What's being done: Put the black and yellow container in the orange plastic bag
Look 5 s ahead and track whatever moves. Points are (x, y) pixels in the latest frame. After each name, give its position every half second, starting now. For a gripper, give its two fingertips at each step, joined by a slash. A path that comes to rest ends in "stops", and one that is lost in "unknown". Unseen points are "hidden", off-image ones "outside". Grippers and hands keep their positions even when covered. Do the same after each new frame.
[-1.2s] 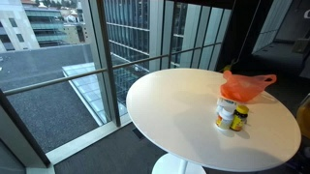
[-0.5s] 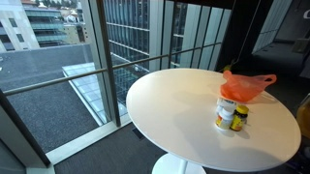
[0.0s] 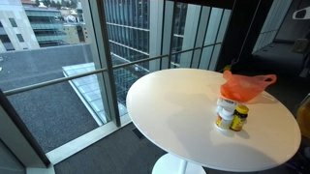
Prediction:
black and yellow container: (239, 118) (239, 118) (239, 118) (239, 118) (239, 118) (239, 118) (239, 118) (239, 118) (239, 118) (239, 115) (240, 102)
gripper: outside (289, 70)/(286, 78) (281, 71)/(277, 78) (274, 79)/(270, 88) (266, 91)/(263, 100) (257, 96)/(255, 107) (249, 98)/(247, 110) (243, 102)/(241, 112) (243, 104)/(240, 113) (243, 106)/(241, 112) (244, 93)/(242, 98)

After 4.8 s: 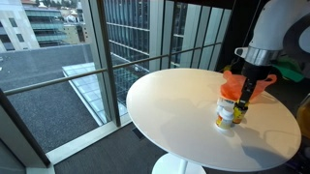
black and yellow container: (240, 111) (240, 88) (244, 72) (248, 66) (251, 67) (254, 73) (255, 79) (253, 86) (248, 92) stops
gripper: (243, 101)/(241, 106) (246, 78)/(243, 82) (251, 62)/(247, 65) (255, 58)/(250, 60) (258, 59)/(253, 61) (262, 64)/(257, 66) (262, 73)/(257, 74) (259, 79)/(253, 80) (255, 84)/(250, 85) (254, 85)/(248, 86) (256, 79)/(246, 83)

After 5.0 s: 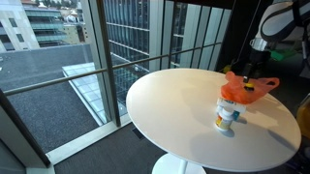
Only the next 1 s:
gripper: (256, 79)/(246, 83) (263, 76)/(255, 80) (272, 73)/(265, 78)

